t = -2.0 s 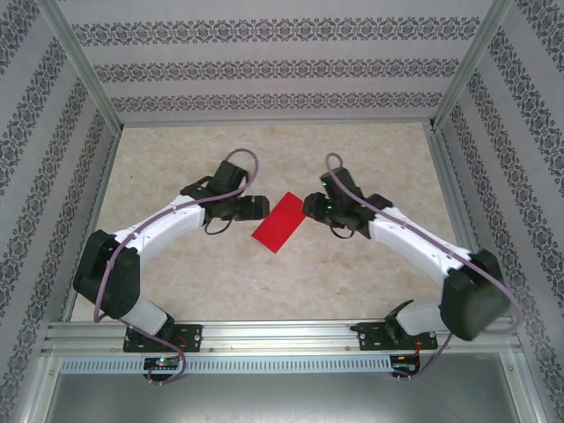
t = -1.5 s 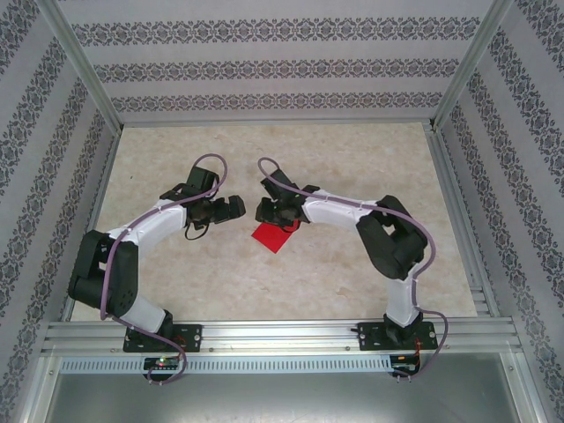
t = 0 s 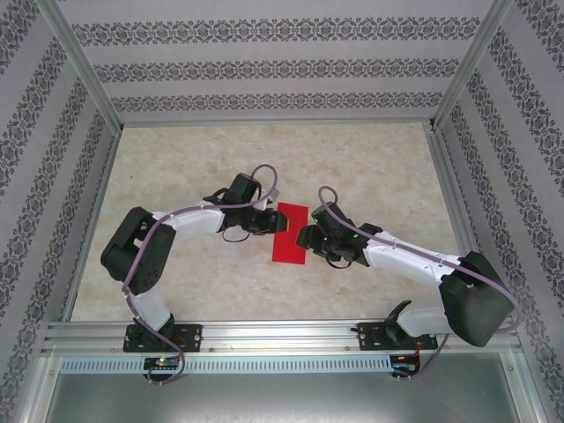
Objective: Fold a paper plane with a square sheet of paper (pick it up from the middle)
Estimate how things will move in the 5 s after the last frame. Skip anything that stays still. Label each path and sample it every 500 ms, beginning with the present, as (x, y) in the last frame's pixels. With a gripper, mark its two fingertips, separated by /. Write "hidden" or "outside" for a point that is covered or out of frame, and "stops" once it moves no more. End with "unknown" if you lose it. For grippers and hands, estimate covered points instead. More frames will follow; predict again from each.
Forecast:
robot's right gripper: (301, 241)/(317, 248) (301, 243)/(316, 251) (297, 248)/(310, 256) (294, 250)/(307, 258) (294, 250)/(307, 258) (292, 250)/(304, 257) (289, 248)/(298, 255) (291, 245)/(298, 251) (299, 252)/(299, 252) (301, 255)/(301, 255) (290, 243)/(290, 243)

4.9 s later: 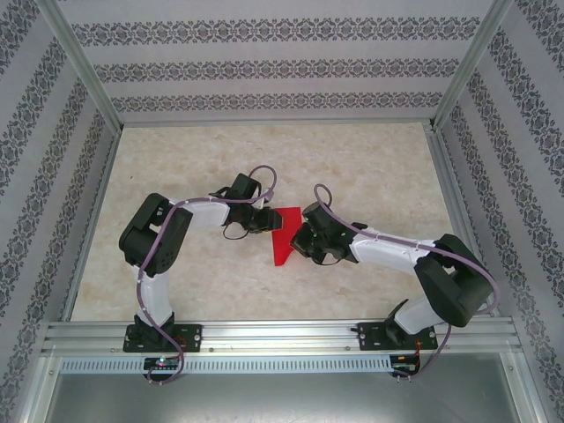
robot's left gripper: (275, 229)/(281, 227) (274, 225)/(280, 224) (273, 226)/(277, 225) (274, 225)/(277, 224) (274, 225)/(277, 224) (274, 225)/(277, 224) (274, 225)/(277, 224) (274, 225)/(277, 224) (273, 224)/(278, 223) (255, 219)/(261, 216) (259, 222)/(264, 219)
robot's right gripper: (293, 247)/(293, 247) (284, 240)/(284, 240) (282, 241)/(283, 241) (281, 240)/(281, 240) (282, 241)/(282, 241) (282, 241)/(282, 241) (283, 241)/(283, 241) (284, 240)/(284, 241) (283, 240)/(284, 241) (277, 234)/(285, 242) (277, 235)/(285, 242)

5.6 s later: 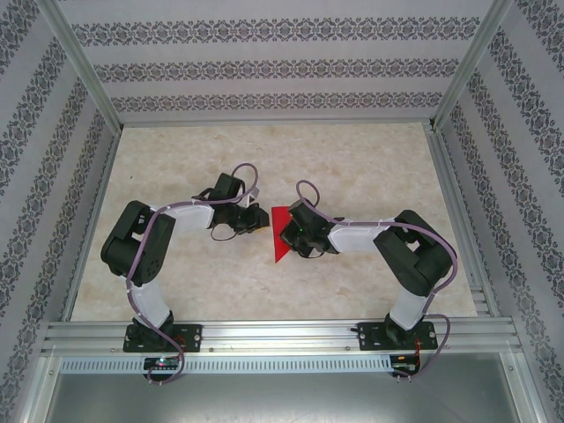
robot's left gripper: (268, 226)/(270, 225) (278, 238)/(278, 238) stops
robot's right gripper: (283, 241)/(283, 241) (283, 241)/(283, 241) (283, 241)/(283, 241) (283, 241)/(283, 241) (285, 244)/(286, 244) (289, 242)/(290, 243) (297, 236)/(298, 236) (303, 231)/(303, 231) (289, 237)/(290, 237) (299, 231)/(300, 231) (303, 224)/(303, 224)

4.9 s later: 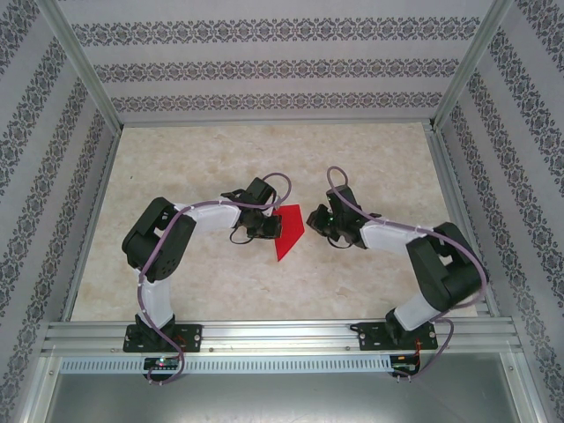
robot's left gripper: (276, 236)/(276, 236) (276, 237)/(276, 237) (276, 237)/(276, 237) (276, 237)/(276, 237) (276, 237)/(276, 237) (276, 236)/(277, 236) (277, 235)/(277, 235) (270, 236)/(274, 235) (276, 251)/(277, 251) stops
robot's right gripper: (308, 222)/(309, 223) (283, 251)/(283, 251) (279, 255)/(279, 255) (273, 253)/(273, 253) (273, 260)/(273, 260) (287, 245)/(287, 245) (287, 249)/(287, 249) (287, 248)/(287, 248) (287, 248)/(287, 248) stops

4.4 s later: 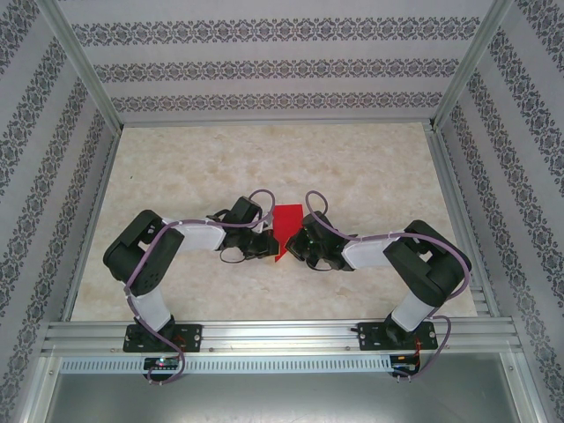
robot's right gripper: (287, 248)/(287, 248) (285, 246)/(285, 246) (283, 246)/(283, 246) (282, 246)/(282, 246) (284, 247)/(284, 247) (283, 247)/(283, 247) (280, 250)/(280, 250) (287, 243)/(287, 243) (300, 231)/(300, 231) (294, 227)/(294, 227) (282, 240)/(282, 240)

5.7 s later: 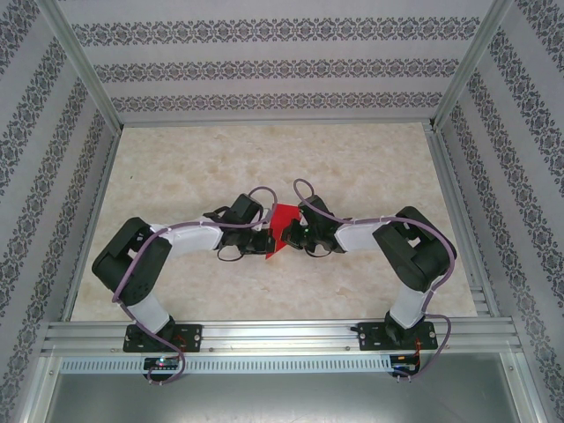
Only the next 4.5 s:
robot's left gripper: (273, 250)/(273, 250) (273, 253)/(273, 253) (268, 257)/(268, 257) (264, 264)/(264, 264) (271, 252)/(272, 252) (281, 251)/(282, 251) (276, 244)/(276, 244) (274, 244)/(274, 244) (270, 246)/(271, 246) (256, 237)/(267, 236)
robot's right gripper: (281, 240)/(282, 240) (281, 240)/(281, 240) (278, 242)/(278, 242) (278, 242)/(278, 242) (291, 246)/(295, 249) (304, 236)/(314, 243) (297, 239)/(306, 245) (291, 235)/(299, 241) (285, 237)/(289, 240) (292, 226)/(292, 226)

